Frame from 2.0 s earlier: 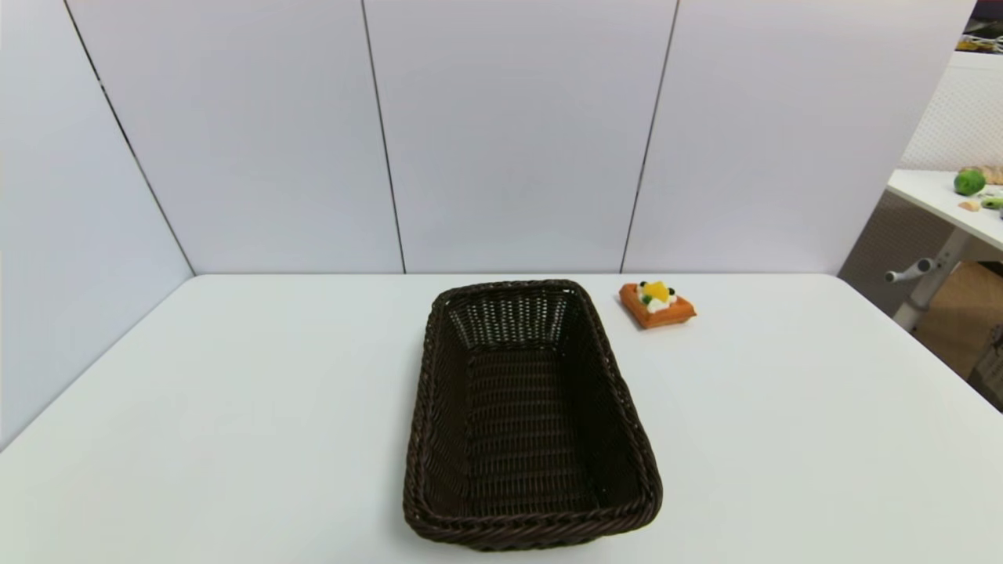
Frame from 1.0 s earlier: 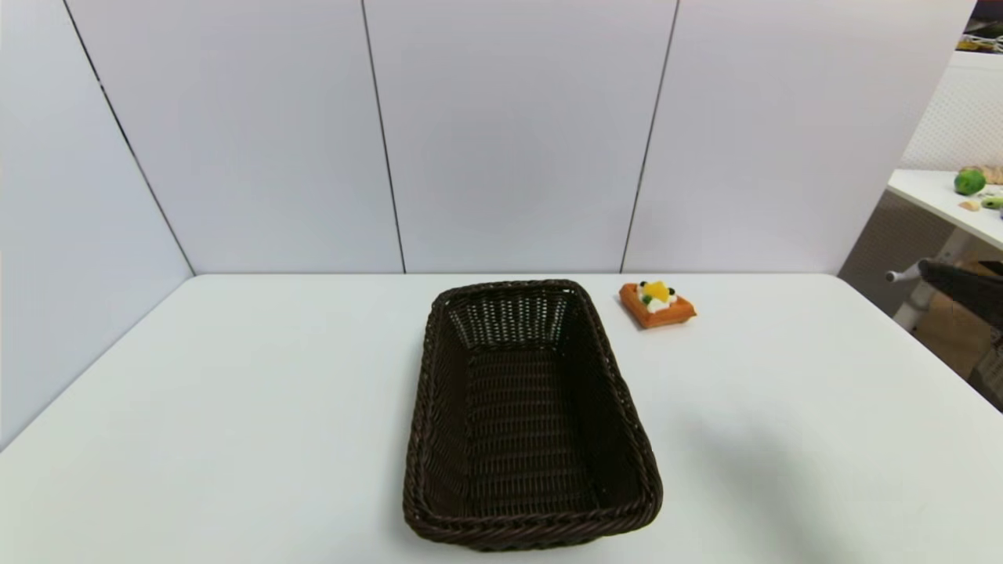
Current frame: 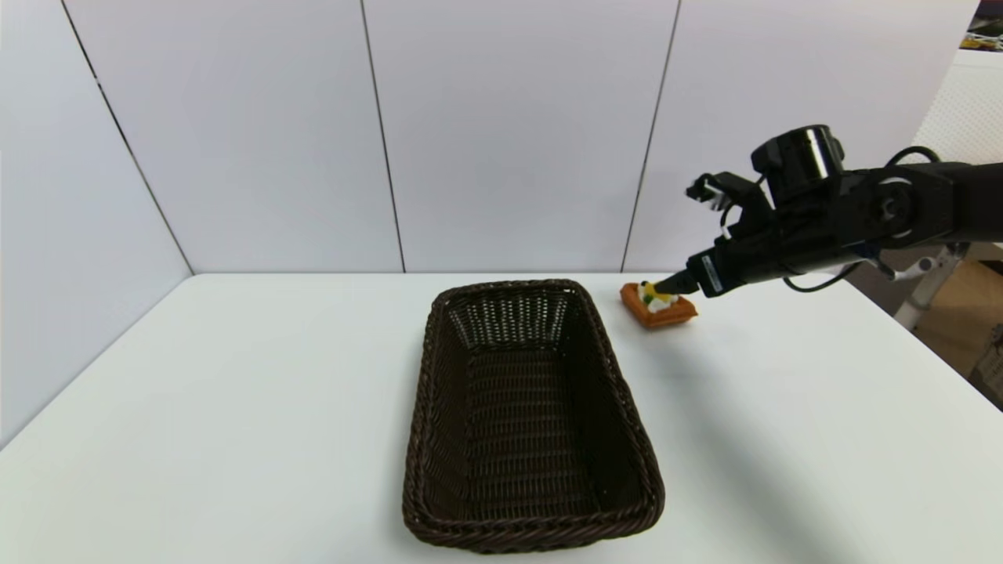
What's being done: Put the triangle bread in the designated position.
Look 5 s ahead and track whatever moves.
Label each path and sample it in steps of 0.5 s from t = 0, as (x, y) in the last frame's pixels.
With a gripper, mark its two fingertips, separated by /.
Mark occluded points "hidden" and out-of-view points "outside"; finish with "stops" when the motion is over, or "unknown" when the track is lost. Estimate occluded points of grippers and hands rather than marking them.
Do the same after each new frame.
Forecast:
orange bread with cream and fruit: (657, 304) (659, 302) (661, 301) (657, 264) (613, 179) (564, 122) (480, 139) (428, 174) hidden hidden hidden
robot's right gripper: (659, 291)/(711, 265) (636, 304)/(683, 281) (643, 302)/(668, 290) (638, 262)/(661, 251) (602, 169)/(627, 154) (557, 120)/(586, 103) (455, 114)/(494, 103) (351, 217)/(405, 206) (301, 322)/(355, 309) (270, 361)/(322, 346) (283, 374)/(331, 358)

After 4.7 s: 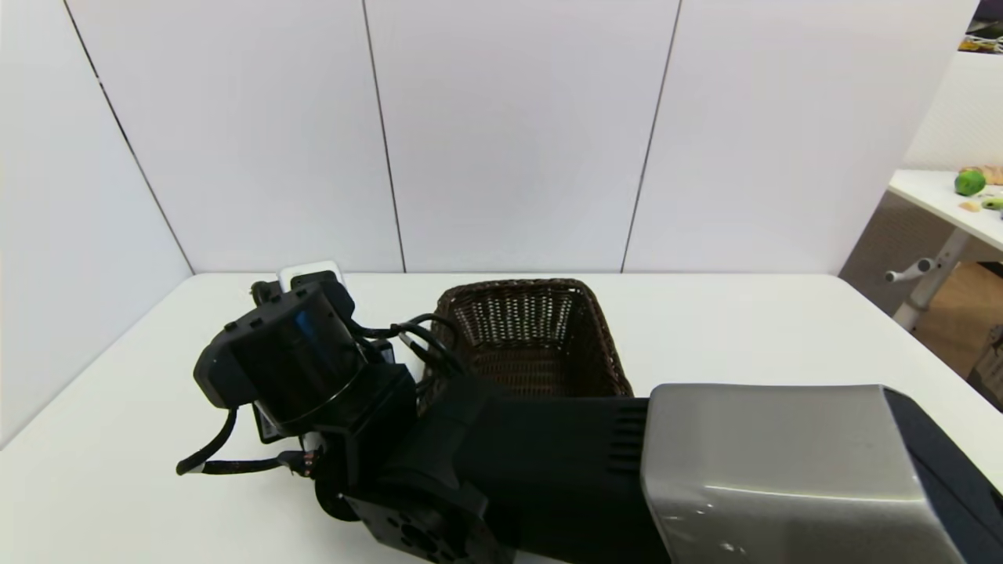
orange bread with cream and fruit: hidden hidden (226, 465) (173, 504) stops
robot's right gripper: (279, 371)/(328, 355) (279, 375)/(335, 357) (256, 371)/(345, 344) (275, 286)/(378, 271) (373, 220)/(460, 220) (486, 206)/(560, 208) (643, 230)/(731, 230) (792, 281)/(904, 290) (990, 397)/outside outside outside

